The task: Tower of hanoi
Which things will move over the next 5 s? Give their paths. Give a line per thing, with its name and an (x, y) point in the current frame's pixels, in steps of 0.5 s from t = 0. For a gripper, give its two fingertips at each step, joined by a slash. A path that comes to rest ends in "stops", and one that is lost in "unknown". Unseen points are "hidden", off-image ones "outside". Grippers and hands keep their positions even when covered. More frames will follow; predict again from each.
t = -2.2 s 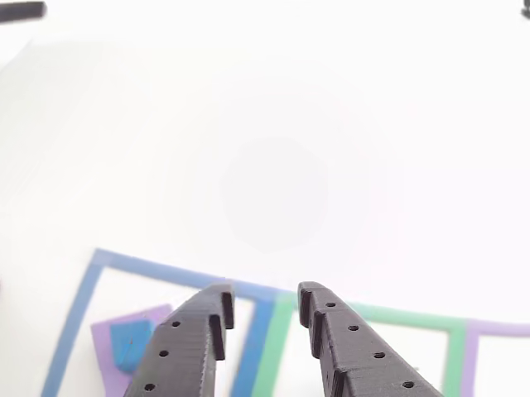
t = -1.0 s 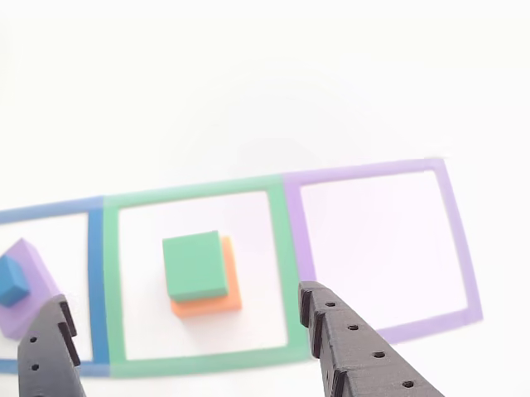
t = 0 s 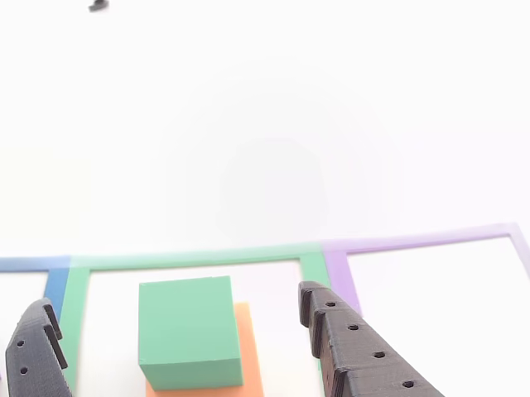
green cube: (190, 333) (203, 359) (214, 338) (225, 314) (237, 312) (242, 311) stops
orange block: (204, 364) (214, 395) (224, 375) (237, 353) (249, 352) (256, 351) (261, 361) (244, 390) (210, 352) (158, 327) (94, 334)
black robot gripper: (46, 299)/(305, 284) (46, 299)/(305, 284) (46, 299)/(305, 284) (51, 298)/(305, 284) (84, 292)/(305, 284) (131, 287)/(306, 284) (176, 284)/(307, 284) stops

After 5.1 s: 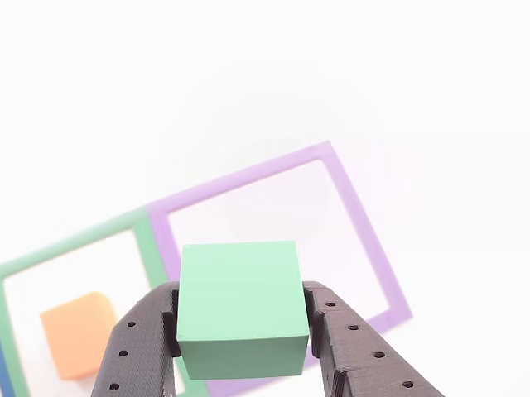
green cube: (243, 311) (243, 311) (243, 311) (235, 313) (230, 342) (282, 330) (368, 279) (454, 229) hidden hidden hidden
small blue cube: hidden hidden hidden hidden hidden hidden hidden (111, 178) (140, 216) (169, 254) (182, 257)
orange block: (81, 336) (3, 386) hidden hidden hidden hidden hidden (302, 208) (367, 272) (431, 336) (478, 359)
black robot gripper: (176, 284)/(307, 284) (176, 284)/(307, 284) (176, 284)/(307, 284) (165, 284)/(306, 284) (120, 288)/(305, 284) (130, 289)/(305, 284) (189, 288)/(305, 284) (248, 287)/(305, 284) (165, 292)/(305, 284) (83, 297)/(305, 284) (50, 299)/(305, 284)

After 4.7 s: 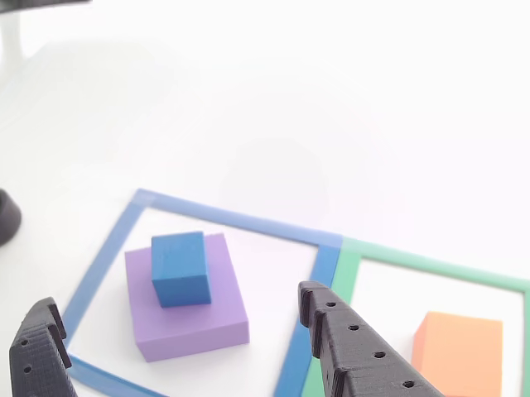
green cube: hidden hidden hidden hidden hidden hidden hidden hidden hidden (464, 332) (360, 249)
small blue cube: (181, 270) (182, 249) (214, 293) (225, 300) (230, 303) (252, 309) (258, 310) stops
orange block: (457, 361) (492, 357) (528, 395) (528, 395) (528, 395) hidden hidden hidden hidden (320, 318) (212, 262)
black robot gripper: (50, 299)/(305, 284) (50, 299)/(305, 284) (50, 299)/(305, 284) (50, 299)/(305, 284) (54, 297)/(305, 284) (110, 289)/(305, 284) (188, 284)/(305, 284) (211, 285)/(307, 284) stops

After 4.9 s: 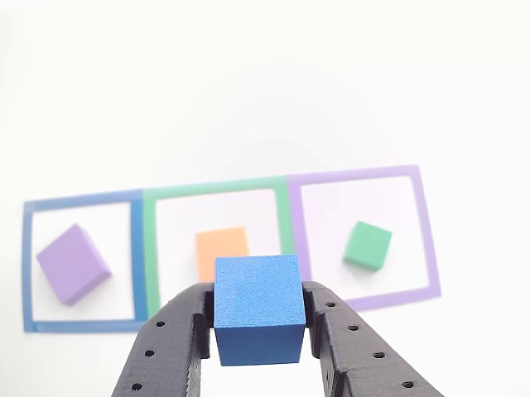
green cube: (368, 246) (330, 264) (297, 326) (278, 348) (269, 343) (259, 338) (242, 334) (238, 353) (268, 320) (348, 177) (386, 175)
small blue cube: (259, 310) (259, 310) (259, 310) (259, 310) (259, 310) (259, 310) (246, 304) (241, 328) (272, 316) (357, 172) (398, 169)
orange block: (223, 255) (170, 289) (86, 366) (42, 395) (23, 395) (4, 395) hidden (0, 395) (59, 359) (176, 204) (212, 186)
black robot gripper: (211, 285)/(307, 284) (211, 285)/(307, 284) (211, 285)/(307, 284) (211, 285)/(307, 284) (211, 285)/(307, 284) (211, 285)/(307, 284) (188, 284)/(305, 284) (121, 288)/(305, 284) (175, 285)/(305, 284) (242, 287)/(305, 284) (186, 285)/(305, 284)

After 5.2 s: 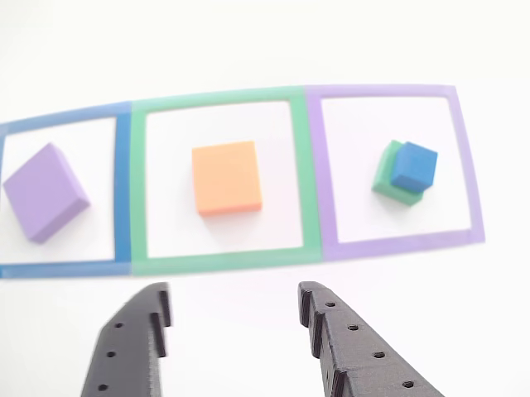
green cube: (401, 174) (446, 243) (465, 296) (490, 294) (515, 292) (528, 286) (528, 280) (518, 314) (468, 300) (454, 283) (473, 293)
small blue cube: (414, 168) (467, 227) (489, 271) hidden hidden hidden hidden (528, 328) (486, 295) (469, 281) (485, 289)
orange block: (227, 179) (195, 263) (182, 325) (194, 322) (205, 320) (216, 314) (225, 309) stops
black robot gripper: (163, 284)/(305, 284) (26, 304)/(305, 284) (26, 304)/(305, 284) (26, 304)/(305, 284) (26, 304)/(305, 284) (64, 297)/(305, 284) (131, 286)/(306, 284) (143, 285)/(307, 284) stops

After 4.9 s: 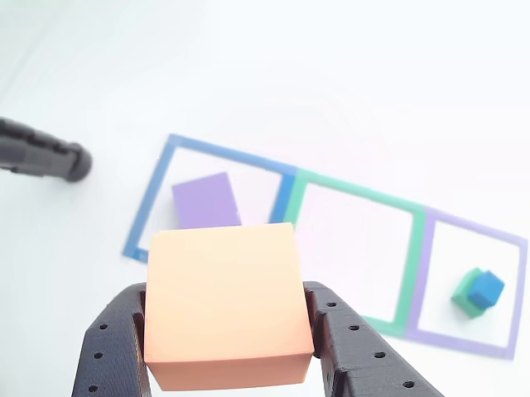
green cube: (473, 293) hidden hidden hidden hidden hidden hidden hidden (330, 202) (289, 175) (262, 252)
small blue cube: (485, 289) hidden hidden hidden hidden hidden hidden hidden (338, 197) (294, 169) (266, 243)
orange block: (228, 309) (228, 309) (228, 309) (228, 309) (228, 309) (227, 310) (214, 328) (145, 354) (48, 266) (6, 263) hidden
black robot gripper: (143, 285)/(307, 284) (143, 285)/(307, 284) (143, 285)/(307, 284) (143, 285)/(307, 284) (143, 285)/(307, 284) (133, 286)/(307, 284) (109, 289)/(305, 284) (189, 284)/(305, 284) (238, 287)/(305, 284) (204, 284)/(305, 284) (112, 288)/(305, 284)

